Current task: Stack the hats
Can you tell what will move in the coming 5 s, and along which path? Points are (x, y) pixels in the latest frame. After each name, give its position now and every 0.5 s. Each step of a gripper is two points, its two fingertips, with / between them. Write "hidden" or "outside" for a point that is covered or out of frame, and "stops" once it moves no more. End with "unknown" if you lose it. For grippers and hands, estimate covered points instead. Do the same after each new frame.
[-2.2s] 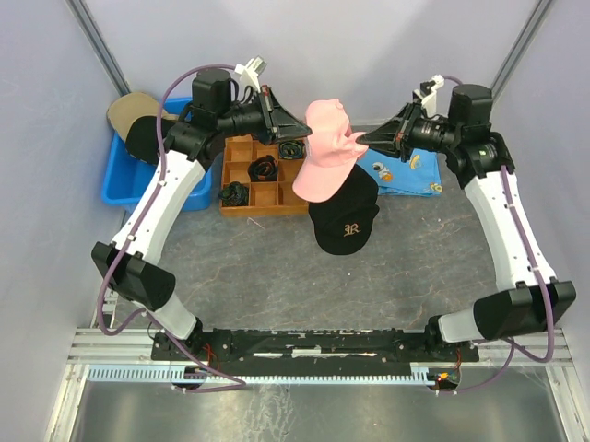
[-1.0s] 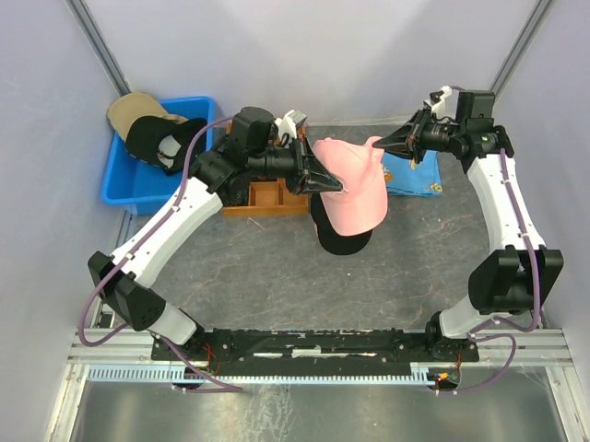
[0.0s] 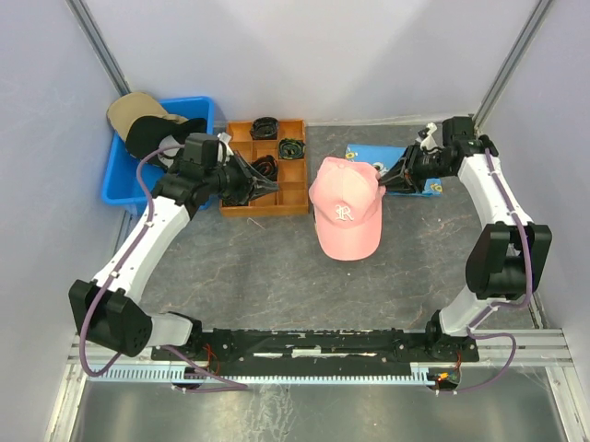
robot's left gripper: (277, 187)/(277, 187) (284, 193)/(284, 193) (291, 197)/(291, 197) (291, 225)/(291, 225) (298, 218)/(298, 218) (305, 223)/(305, 223) (312, 232)/(312, 232) (311, 238)/(311, 238) (310, 241)/(310, 241) (301, 227)/(301, 227) (317, 230)/(317, 230)
robot's right gripper: (378, 183)/(381, 187) (381, 196)/(386, 202) (390, 202)/(397, 209) (379, 225)/(383, 236) (375, 237)/(377, 248) (375, 235)/(375, 249) (361, 241)/(362, 255) (361, 250)/(362, 252) (372, 247)/(373, 250) (389, 230)/(396, 240) (407, 237)/(420, 247)

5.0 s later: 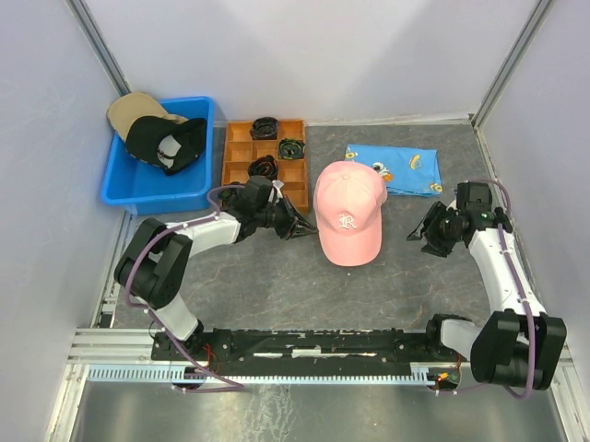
pink baseball cap: (349, 212) (353, 213) (372, 207) (369, 206) stops
robot's left gripper: (317, 231)/(317, 231) (340, 251)/(340, 251) (372, 250)/(372, 250) (366, 256)/(366, 256) (339, 242)/(339, 242) (309, 178)/(309, 178) (340, 133)/(340, 133) (351, 144)/(352, 143) (353, 155)/(353, 154) (345, 179)/(345, 179) (337, 178)/(338, 177)
robot's right gripper: (409, 238)/(421, 248) (411, 225)/(423, 234) (406, 228)/(418, 238) (414, 238)/(427, 249) (398, 245)/(410, 260) (388, 243)/(394, 260) (396, 253)/(404, 266) (370, 262)/(370, 262) (369, 247)/(369, 247) (399, 223)/(399, 223) (408, 215)/(408, 215)

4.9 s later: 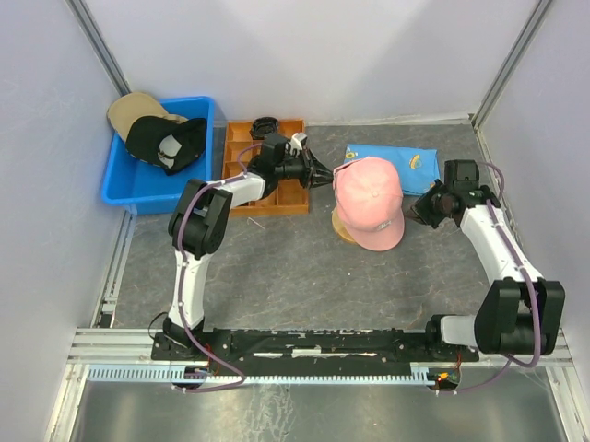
robot's left gripper: (338, 178)/(338, 178) (313, 159)/(317, 154) (327, 158)/(332, 155) (329, 169)/(335, 167) (331, 171)/(337, 169) (337, 170)/(343, 168) (337, 169)/(343, 167) (334, 185)/(341, 183) (321, 196)/(327, 194) (292, 188)/(298, 186) (291, 190)/(298, 187)
robot's right gripper: (407, 214)/(407, 214) (409, 220)/(411, 222) (409, 222)/(411, 224) (409, 222)/(411, 225) (409, 222)/(413, 225) (412, 223)/(415, 226) (411, 223)/(415, 227) (405, 232)/(415, 243) (393, 255)/(394, 256) (365, 248)/(367, 251) (384, 239)/(386, 242)

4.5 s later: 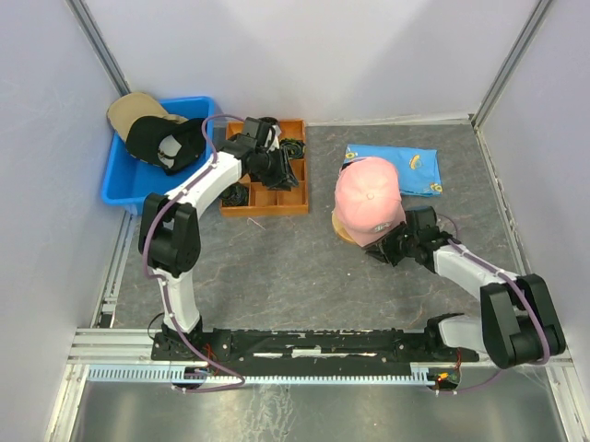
robot's left gripper: (292, 188)/(298, 186) (291, 190)/(298, 187) (295, 185)/(302, 182) (322, 166)/(333, 163) (317, 182)/(329, 180) (321, 187)/(333, 185) (312, 188)/(324, 186) (317, 177)/(332, 173) (329, 178)/(344, 175) (327, 181)/(343, 178) (328, 188)/(343, 186)
robot's right gripper: (365, 248)/(367, 251) (385, 238)/(386, 241) (411, 201)/(415, 208) (410, 207)/(415, 216) (413, 208)/(418, 217) (416, 207)/(420, 217) stops

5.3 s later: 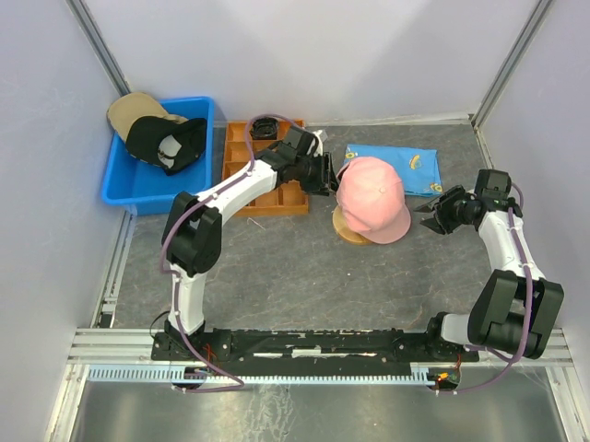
pink baseball cap: (372, 200) (374, 200) (376, 198) (375, 195) (366, 197) (359, 202) stops
robot's left gripper: (330, 194)/(341, 193) (335, 197)/(338, 197) (332, 209)/(334, 209) (328, 215)/(330, 215) (310, 204)/(320, 202) (304, 185)/(315, 181) (242, 158)/(252, 148) (156, 121)/(168, 106) (144, 146)/(158, 132) (121, 161)/(134, 146) (125, 154)/(138, 139)
robot's right gripper: (417, 210)/(422, 221) (421, 213)/(426, 224) (418, 211)/(421, 227) (421, 203)/(423, 218) (426, 197)/(429, 212) (427, 198)/(430, 213) (428, 194)/(432, 210) (418, 186)/(424, 200) (413, 185)/(418, 199) (408, 187)/(413, 202) (408, 188)/(412, 203)

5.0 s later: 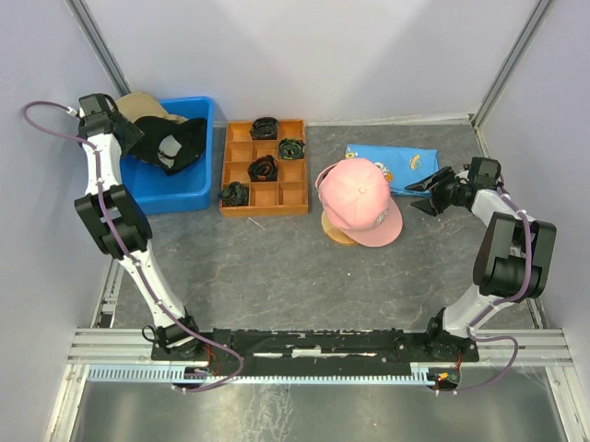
black cap with gold logo: (166, 143) (171, 141) (175, 139) (170, 115) (228, 118) (264, 120) (282, 123) (291, 135) (300, 147) (299, 127) (333, 85)
robot's left gripper: (126, 154)/(139, 139) (141, 156)/(151, 144) (147, 149)/(147, 149) (133, 119)/(133, 119) (203, 105)/(203, 105) (267, 122)/(267, 122) (300, 131)/(300, 131) (313, 149)/(313, 149) (331, 162)/(331, 162) (329, 157)/(335, 161) (218, 126)/(234, 124)
robot's right gripper: (408, 188)/(413, 202) (408, 186)/(413, 200) (407, 186)/(413, 200) (399, 164)/(407, 176) (395, 141)/(402, 156) (370, 106)/(372, 127) (345, 110)/(347, 134) (343, 105)/(344, 129) (339, 116)/(340, 132) (351, 122)/(351, 122) (388, 85)/(388, 85)

